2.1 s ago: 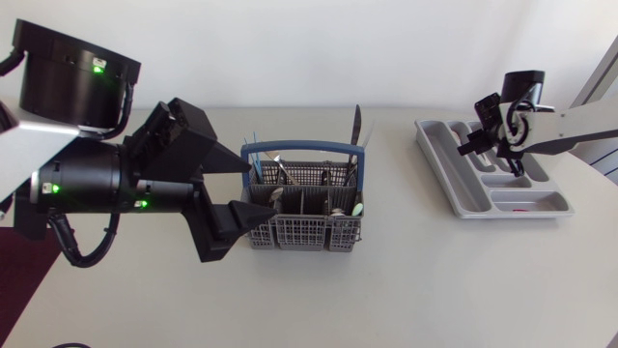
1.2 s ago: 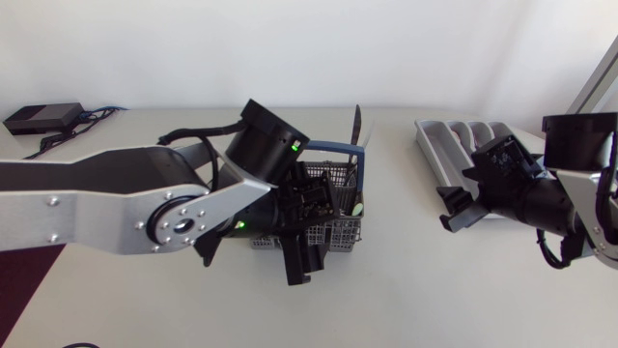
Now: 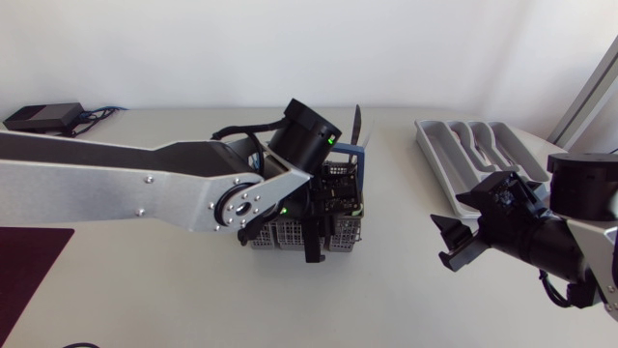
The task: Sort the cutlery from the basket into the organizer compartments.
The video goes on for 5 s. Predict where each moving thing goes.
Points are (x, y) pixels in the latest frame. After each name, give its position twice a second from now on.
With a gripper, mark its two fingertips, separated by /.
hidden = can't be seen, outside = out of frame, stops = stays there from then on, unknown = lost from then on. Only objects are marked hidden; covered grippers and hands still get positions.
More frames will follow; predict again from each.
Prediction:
white plastic spoon: hidden hidden hidden hidden hidden (398, 189) (397, 186) (396, 187) (412, 191) (446, 201) (492, 210)
robot's left gripper: (333, 201)/(334, 220) (334, 206)/(334, 218) (337, 212)/(337, 215) (343, 197)/(343, 197) (344, 181)/(344, 181) (371, 169)/(371, 169) (375, 175)/(375, 175) (370, 175)/(370, 175) (358, 161)/(385, 168) (322, 109)/(362, 124) (339, 170)/(371, 199)
robot's right gripper: (429, 219)/(456, 199) (428, 220)/(455, 199) (429, 223)/(455, 203) (429, 226)/(456, 205) (430, 219)/(459, 193) (406, 209)/(436, 179) (382, 190)/(400, 171) (385, 182)/(389, 178) (390, 186)/(392, 184) (439, 201)/(440, 199) (481, 208)/(482, 207)

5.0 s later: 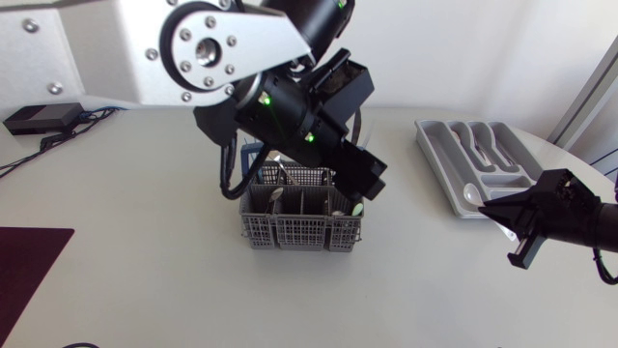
white plastic spoon: (489, 212) (524, 196) (530, 195) (525, 204) (521, 204) (519, 204) (519, 204) (519, 204) hidden hidden hidden
green plastic spoon: (353, 216) hidden hidden hidden hidden hidden hidden hidden hidden (346, 161) (368, 206)
robot's left gripper: (339, 165)/(371, 194) (343, 188)/(371, 217) (346, 198)/(373, 227) (347, 203)/(374, 232) (350, 208)/(377, 238) (346, 212)/(369, 239) (345, 203)/(362, 219) (351, 213)/(357, 217) (355, 206)/(355, 207) (348, 144)/(348, 144) (368, 215)/(368, 216)
robot's right gripper: (477, 210)/(478, 208) (513, 195)/(514, 194) (521, 198)/(521, 197) (517, 207)/(517, 206) (523, 203)/(522, 179) (521, 221)/(523, 183) (502, 253)/(506, 209) (496, 265)/(501, 219) (493, 270)/(497, 222) (472, 260)/(478, 211) (424, 262)/(426, 205)

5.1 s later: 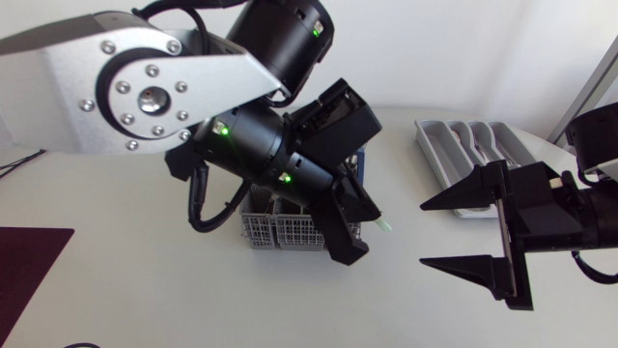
green plastic spoon: (374, 217) (389, 238) (390, 240) (393, 246) (419, 244) (469, 221) (519, 192) (530, 182) (529, 194) (519, 203) (518, 204)
robot's left gripper: (374, 225)/(375, 225) (389, 248)/(389, 248) (392, 251)/(393, 251) (390, 250)/(392, 255) (373, 185)/(397, 228) (344, 170)/(371, 214) (341, 178)/(367, 223) (342, 188)/(368, 234) (336, 196)/(360, 244) (328, 200)/(350, 250) (320, 203)/(341, 254)
robot's right gripper: (418, 265)/(419, 209) (396, 264)/(395, 230) (388, 260)/(388, 245) (385, 255)/(385, 253) (402, 254)/(402, 254) (471, 228)/(471, 228) (516, 194)/(516, 194) (531, 185)/(531, 185) (530, 197)/(530, 195) (524, 210)/(530, 191) (534, 227)/(544, 192)

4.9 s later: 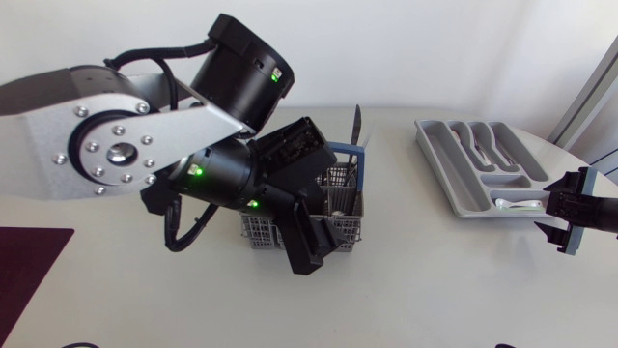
robot's left gripper: (321, 202)/(343, 252) (311, 200)/(332, 250) (294, 198)/(315, 244) (288, 198)/(309, 242) (286, 197)/(307, 239) (283, 204)/(304, 246) (285, 202)/(305, 244) (285, 204)/(305, 246) stops
robot's right gripper: (533, 226)/(543, 192) (531, 217)/(545, 179) (461, 198)/(473, 155) (404, 190)/(418, 158) (361, 204)/(375, 171) (341, 217)/(357, 194) (333, 220)/(353, 198) (332, 214)/(352, 196) (335, 213)/(354, 197) (351, 210)/(369, 192) (340, 211)/(357, 191)

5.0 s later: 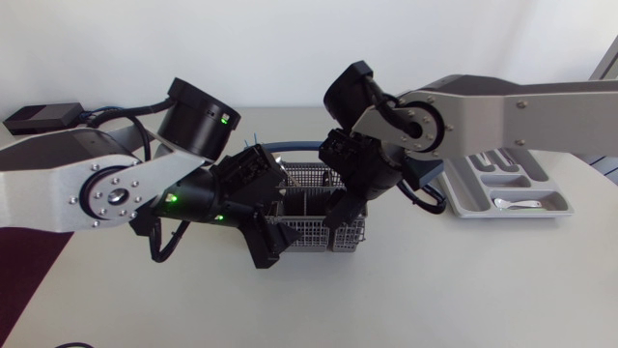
small metal spoon: hidden hidden hidden hidden hidden hidden hidden hidden hidden (451, 183) (484, 198)
gray cutlery basket with blue handle: (305, 202) (307, 204) (315, 209) (330, 213) (336, 214) (337, 214) stops
robot's left gripper: (281, 205)/(300, 246) (279, 217)/(296, 260) (285, 224)/(301, 268) (291, 231)/(307, 276) (296, 238)/(311, 283) stops
robot's right gripper: (340, 211)/(357, 191) (349, 218)/(365, 197) (360, 221)/(374, 197) (381, 216)/(391, 190) (400, 212)/(409, 186) (401, 214)/(409, 190) (402, 216)/(406, 205) (400, 216)/(400, 215) (398, 203)/(398, 203) (443, 175)/(443, 174) (499, 182)/(499, 181)

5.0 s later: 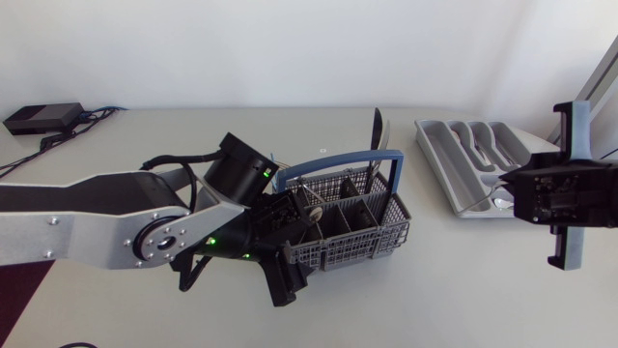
small metal spoon: (484, 198) (503, 203) (502, 201) (490, 191) (482, 182) (489, 185) (506, 178) (521, 184) (534, 193) (530, 205) (522, 207)
robot's right gripper: (499, 182)/(499, 181) (510, 190)/(510, 189) (504, 185)/(503, 185) (495, 170)/(495, 169) (491, 165)/(491, 165) (496, 177)/(496, 176) (513, 167)/(513, 166) (530, 161)/(530, 161) (543, 169)/(543, 169) (555, 190)/(555, 190) (543, 188)/(543, 188)

